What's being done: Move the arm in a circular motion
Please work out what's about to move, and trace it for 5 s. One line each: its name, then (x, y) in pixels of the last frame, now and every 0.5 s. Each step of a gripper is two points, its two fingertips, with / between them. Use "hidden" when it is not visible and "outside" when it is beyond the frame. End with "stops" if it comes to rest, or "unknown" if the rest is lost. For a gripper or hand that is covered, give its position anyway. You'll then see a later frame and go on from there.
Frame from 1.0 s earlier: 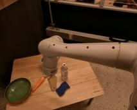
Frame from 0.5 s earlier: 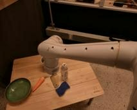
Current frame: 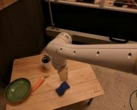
robot's right gripper: (62, 78)/(53, 63) (65, 67)/(56, 54) (75, 56)/(66, 44) (90, 61)/(82, 48) (103, 76)/(94, 61) (102, 91)/(89, 74) (84, 93)/(70, 78) (63, 88)/(48, 77) (50, 77)/(36, 68) (51, 62)/(40, 53) (60, 59)/(51, 49)

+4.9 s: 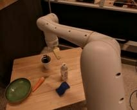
robot's right gripper: (58, 59)/(50, 50) (65, 61)/(58, 50) (79, 68)/(73, 55) (93, 78)/(88, 62) (99, 91)/(92, 73) (88, 95)/(80, 77) (68, 94)/(57, 79) (49, 92)/(35, 81) (41, 80)/(28, 71) (52, 69)/(41, 59) (69, 62)/(63, 50)

